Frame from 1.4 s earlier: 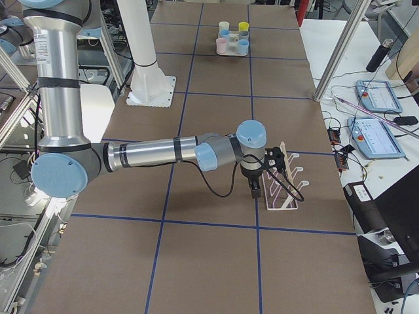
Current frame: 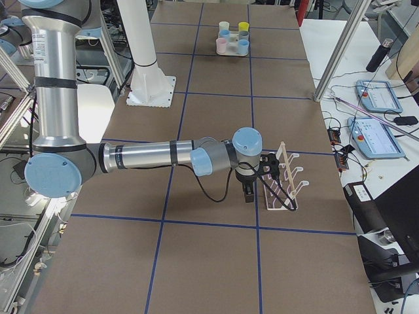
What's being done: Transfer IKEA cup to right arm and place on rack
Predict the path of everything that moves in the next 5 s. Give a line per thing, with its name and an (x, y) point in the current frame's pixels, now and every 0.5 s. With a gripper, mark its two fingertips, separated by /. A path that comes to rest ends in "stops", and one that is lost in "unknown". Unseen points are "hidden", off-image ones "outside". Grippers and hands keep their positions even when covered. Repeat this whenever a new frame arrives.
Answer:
white cup: (224, 27) (224, 27) (224, 27) (224, 27) (224, 27) (224, 26) (226, 24) (231, 18) (237, 12) (238, 16) (233, 32)
robot's left gripper: outside (238, 3)/(231, 8) (233, 15)/(227, 18) (230, 20)/(224, 23) (229, 22)/(224, 25) (226, 24)/(225, 25) (229, 19)/(229, 20) (238, 0)/(238, 1) outside (238, 10)/(238, 10) (232, 32)/(232, 32)
robot's right gripper: (244, 177)/(248, 198) (241, 180)/(244, 201) (240, 182)/(243, 203) (240, 182)/(243, 203) (239, 183)/(241, 204) (238, 183)/(241, 204) (239, 182)/(242, 204) (240, 172)/(245, 192) (237, 148)/(242, 166) (235, 112)/(237, 129) (234, 76)/(233, 93)

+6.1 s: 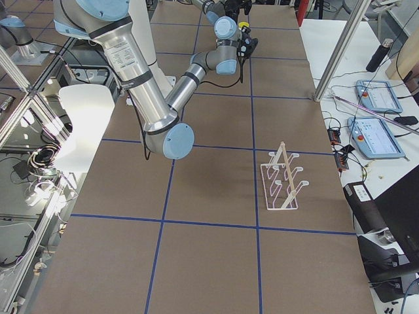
white cup: hidden hidden hidden (245, 22) (244, 24) (244, 27) (244, 28) (244, 28) (247, 41) (252, 68) (257, 95)
robot's left gripper: (233, 38)/(233, 38) (239, 30)/(239, 30) (242, 27)/(242, 27) (242, 29)/(242, 29) (241, 30)/(241, 30) (240, 32)/(240, 32) (240, 33)/(240, 33) (240, 34)/(241, 33) (238, 37)/(243, 27) (238, 37)/(243, 27) (240, 39)/(245, 30)
robot's right gripper: (247, 38)/(237, 54) (256, 32)/(242, 46) (258, 31)/(243, 43) (258, 31)/(243, 42) (258, 31)/(243, 42) (257, 30)/(243, 41) (257, 31)/(242, 42) (255, 33)/(244, 41) (255, 32)/(244, 40) (260, 50)/(250, 59) (264, 93)/(258, 106)

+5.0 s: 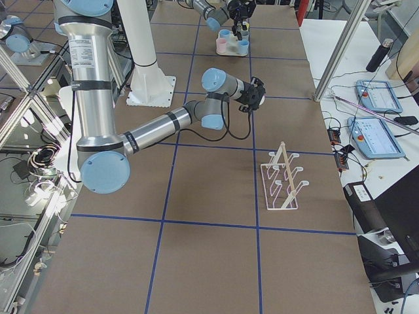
white cup: (257, 97) (259, 116) (261, 135) (263, 145) (264, 146) (266, 148) (268, 147) (270, 149) (271, 150) (272, 152) (272, 155)
robot's right gripper: (264, 94)/(258, 108) (267, 118)/(263, 133) (266, 138)/(265, 151) (273, 133)/(273, 145) (273, 137)/(273, 148) (275, 139)/(274, 150) (276, 138)/(276, 150) (278, 138)/(278, 150) (280, 139)/(279, 151) (281, 142)/(280, 153) (281, 147)/(280, 158)

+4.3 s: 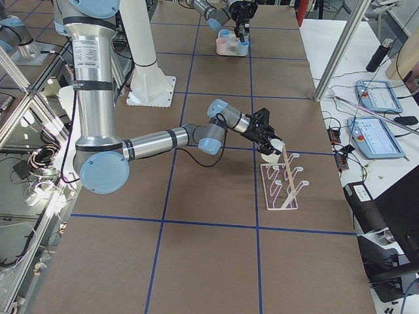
white cup: (272, 151) (272, 154) (271, 158) (269, 161) stops
robot's left gripper: (243, 41)/(247, 32) (243, 41)/(247, 32) (243, 41)/(247, 32) (243, 40)/(248, 30) (248, 33)/(249, 28) (241, 22)/(239, 24) (227, 20)/(224, 24) (223, 25)/(220, 29) (224, 26)/(222, 30) (227, 28)/(225, 32) (226, 30)/(225, 34)
robot's right gripper: (280, 142)/(280, 153) (281, 146)/(280, 157) (281, 147)/(280, 158) (278, 142)/(277, 158) (263, 132)/(263, 149) (247, 129)/(245, 145) (245, 127)/(243, 144) (246, 128)/(244, 146) stops

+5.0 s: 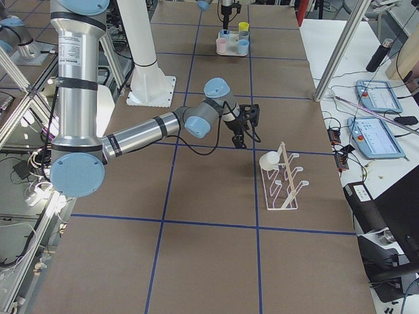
light blue cup: (225, 36) (227, 30) (230, 25) (232, 24) (234, 29) (236, 34) (237, 37) (237, 38) (236, 35) (234, 32) (233, 29)
robot's left gripper: (226, 30)/(225, 34) (225, 32)/(225, 34) (227, 27)/(227, 27) (232, 10)/(232, 10) (237, 9)/(237, 9) (234, 30)/(234, 29) (236, 44)/(236, 43) (233, 42)/(233, 42) (231, 38)/(231, 37) (231, 34)/(231, 34) (229, 35)/(229, 35)
robot's right gripper: (247, 130)/(245, 147) (247, 130)/(245, 147) (247, 130)/(245, 147) (247, 129)/(245, 146) (248, 126)/(246, 143) (248, 114)/(245, 132) (249, 84)/(242, 102) (243, 45)/(234, 63) (239, 29)/(229, 47) stops

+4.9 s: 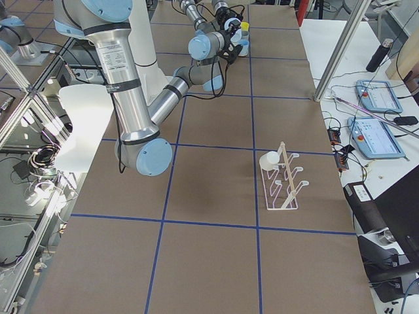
light blue cup: (233, 29) (232, 29) (231, 29) (231, 30) (230, 33) (230, 37) (243, 86) (256, 136) (265, 165) (268, 169) (270, 171)
robot's left gripper: (229, 35)/(230, 34) (228, 35)/(228, 34) (227, 35)/(228, 35) (227, 35)/(227, 35) (225, 38)/(229, 31) (225, 40)/(232, 27) (227, 42)/(234, 29) (228, 44)/(235, 31) stops
robot's right gripper: (239, 27)/(229, 44) (239, 27)/(229, 44) (239, 26)/(229, 43) (239, 27)/(229, 42) (239, 29)/(231, 40) (239, 37)/(231, 48) (252, 81)/(245, 94) (264, 134)/(260, 149) (272, 162)/(269, 178) stops

